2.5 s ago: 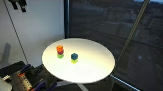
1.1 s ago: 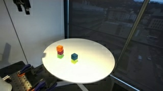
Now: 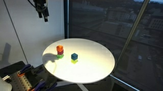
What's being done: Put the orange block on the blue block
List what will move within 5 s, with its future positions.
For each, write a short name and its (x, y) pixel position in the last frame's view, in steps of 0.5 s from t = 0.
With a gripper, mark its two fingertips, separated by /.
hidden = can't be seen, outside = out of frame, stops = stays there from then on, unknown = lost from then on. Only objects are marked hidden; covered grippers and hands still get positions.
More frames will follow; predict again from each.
gripper: (46, 22)/(41, 18) (51, 29)/(47, 25) (54, 36)/(50, 32) (56, 42)/(52, 37) (56, 43)/(52, 39) (56, 42)/(52, 38) (57, 43)/(53, 39) (59, 44)/(54, 41) (60, 44)/(55, 42) (61, 46)/(56, 44) (61, 48)/(56, 46)

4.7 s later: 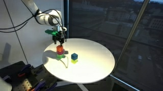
orange block: (60, 48) (60, 48) (60, 48) (60, 48) (60, 47) (62, 45) (64, 45) (67, 47) (70, 49) (73, 50) (73, 52)
gripper: (61, 47)/(56, 44) (62, 48)/(56, 46) (62, 49)/(57, 47) (61, 50)/(58, 48) (61, 48)/(59, 47) (62, 45)/(59, 44) (65, 46)/(63, 45) (67, 49)/(65, 47) (70, 50)/(68, 48) (73, 51)/(71, 49) (74, 53)/(72, 51)

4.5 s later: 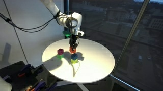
orange block: (73, 50) (73, 52) (74, 54) stops
gripper: (73, 51)/(71, 49) (74, 53)/(72, 51) (74, 55)/(72, 53) (75, 55)/(72, 51) (74, 52)/(71, 48) (72, 45)/(69, 42) (66, 41)/(62, 38) (60, 38)/(56, 35) (56, 36)/(52, 33) (54, 35)/(49, 32) (54, 35)/(49, 33)

